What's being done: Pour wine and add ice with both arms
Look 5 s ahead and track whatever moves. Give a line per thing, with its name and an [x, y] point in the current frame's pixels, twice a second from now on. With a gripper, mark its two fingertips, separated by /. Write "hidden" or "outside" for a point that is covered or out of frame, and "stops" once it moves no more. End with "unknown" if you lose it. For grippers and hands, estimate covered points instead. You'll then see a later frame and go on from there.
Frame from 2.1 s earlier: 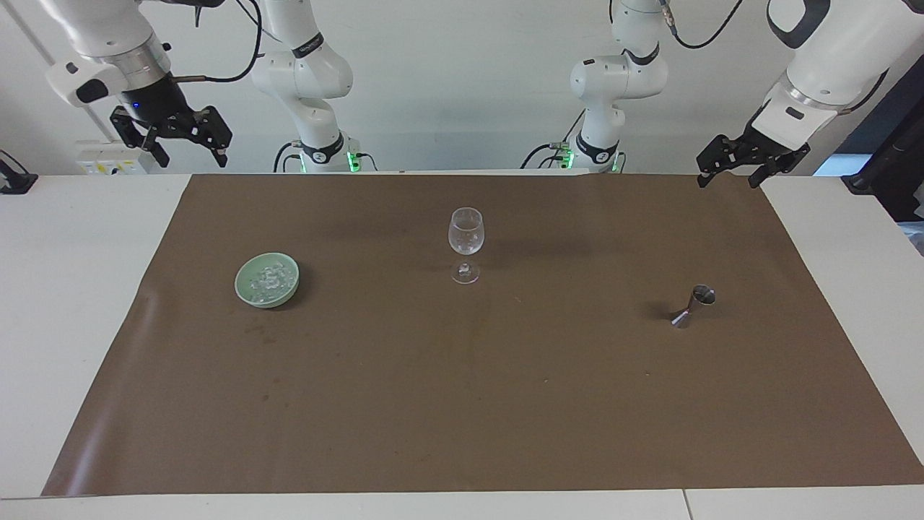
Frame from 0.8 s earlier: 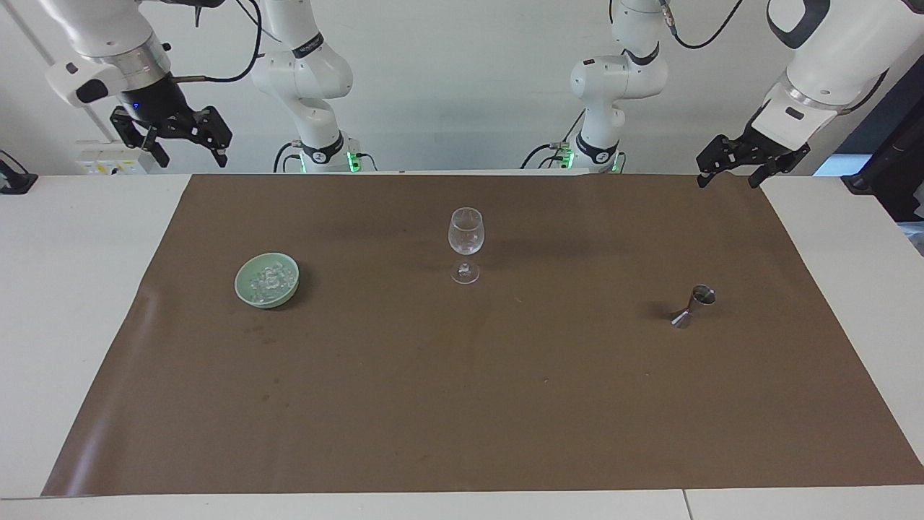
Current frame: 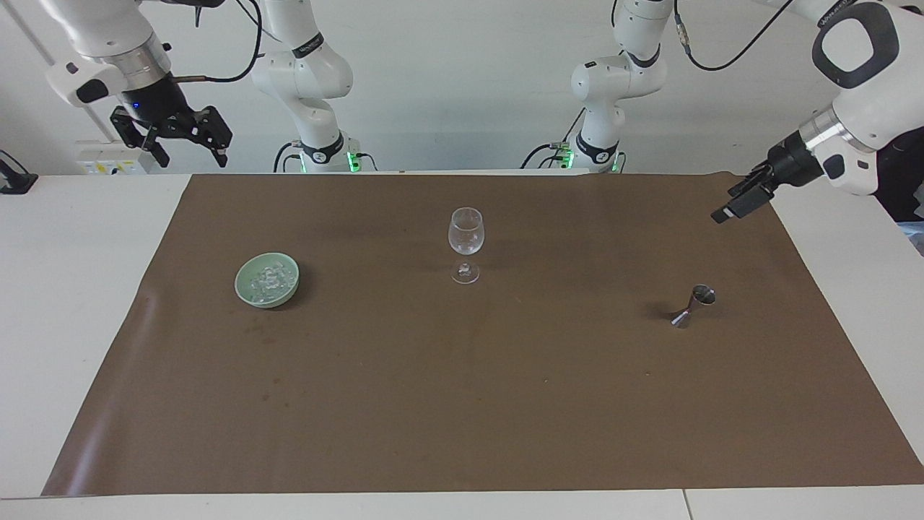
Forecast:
steel jigger: [693, 305] [693, 305] [693, 305] [693, 305] [693, 305] [693, 305] [693, 305] [694, 305] [691, 280] [623, 230] [543, 209]
robot's left gripper: [718, 218]/[733, 195] [745, 284]/[737, 251] [754, 326]/[732, 291] [737, 332]/[715, 297] [719, 328]/[695, 295] [702, 321]/[681, 294] [699, 322]/[678, 296] [690, 315]/[684, 308] [693, 296]/[686, 288] [619, 237]/[615, 229] [537, 221]/[536, 212]

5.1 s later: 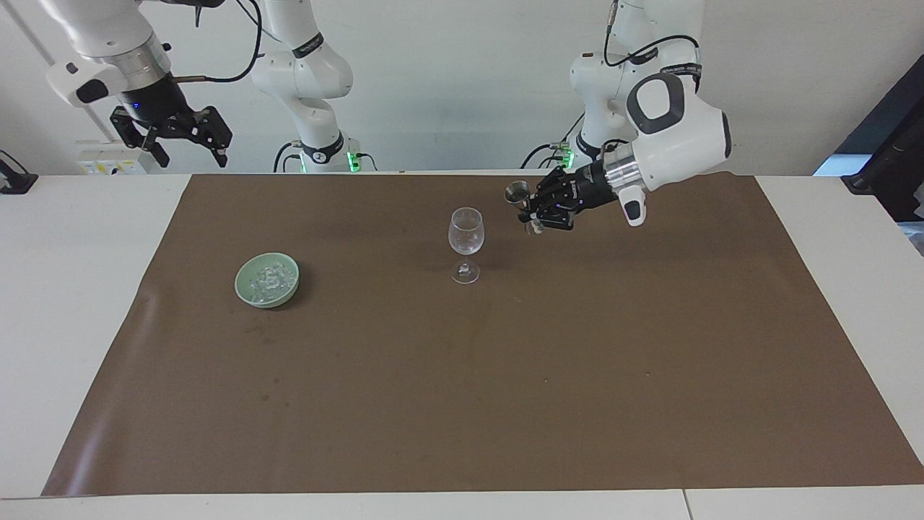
steel jigger: [525, 207] [506, 208] [500, 214] [500, 218] [498, 217] [497, 213] [497, 212] [503, 215] [516, 221] [555, 237] [624, 261]
robot's left gripper: [524, 219]/[523, 211] [506, 221]/[506, 213] [498, 225]/[498, 217] [498, 229]/[499, 222] [498, 229]/[500, 222] [495, 223]/[497, 217] [500, 223]/[503, 218] [500, 223]/[503, 217] [513, 231]/[514, 225] [551, 251]/[551, 243] [625, 273]/[621, 265]
robot's right gripper: [167, 163]/[221, 163] [167, 163]/[221, 163] [167, 163]/[221, 163] [167, 163]/[221, 163] [167, 163]/[221, 163] [167, 163]/[221, 163] [180, 174]/[232, 173] [218, 226]/[264, 224] [244, 270]/[279, 269] [256, 279]/[284, 278] [257, 283]/[283, 283]

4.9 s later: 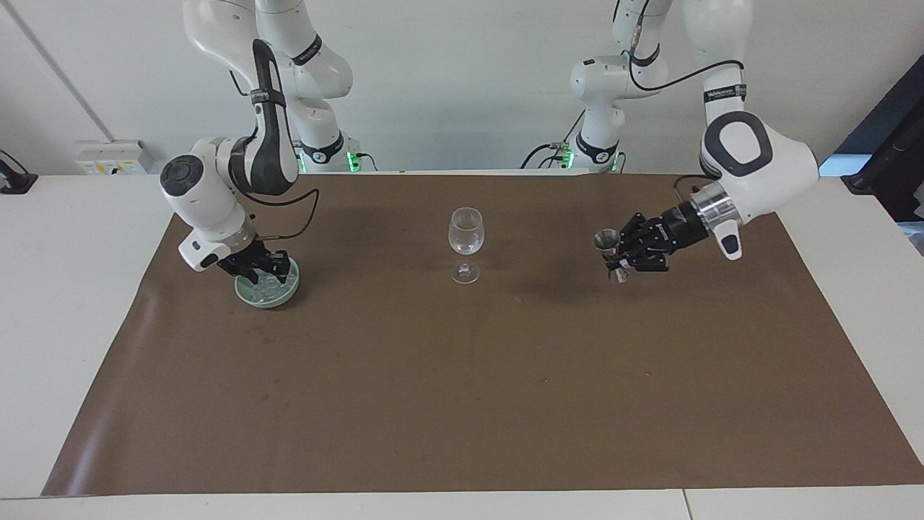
steel jigger: [612, 254] [674, 288] [680, 308] stops
clear ice cube: [271, 282] [271, 282] [271, 282] [279, 275] [358, 240] [462, 209] [471, 205] [468, 211] [468, 237] stops
robot's left gripper: [608, 267]/[605, 260] [672, 303]/[666, 295] [676, 321]/[669, 313] [679, 322]/[673, 315] [687, 325]/[669, 305] [717, 311]/[697, 281] [745, 286]/[743, 259] [725, 254]/[749, 237] [699, 232]/[742, 227] [704, 191]/[750, 191] [700, 186]/[747, 187]
robot's right gripper: [256, 282]/[283, 281] [262, 285]/[280, 285] [267, 285]/[278, 285] [272, 279]/[284, 278] [363, 236]/[376, 237] [464, 210]/[476, 210] [466, 208]/[478, 209] [466, 213]/[478, 214] [455, 213]/[482, 215] [419, 216]/[463, 220] [316, 219]/[362, 223]

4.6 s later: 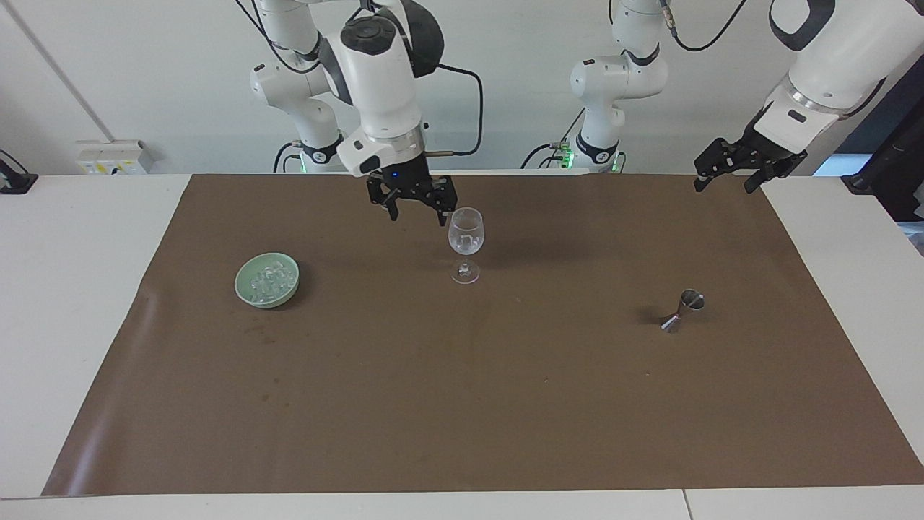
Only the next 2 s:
robot's right gripper: [396, 218]/[440, 223] [291, 218]/[338, 221] [193, 196]/[245, 197] [176, 164]/[229, 165] [169, 165]/[221, 167]

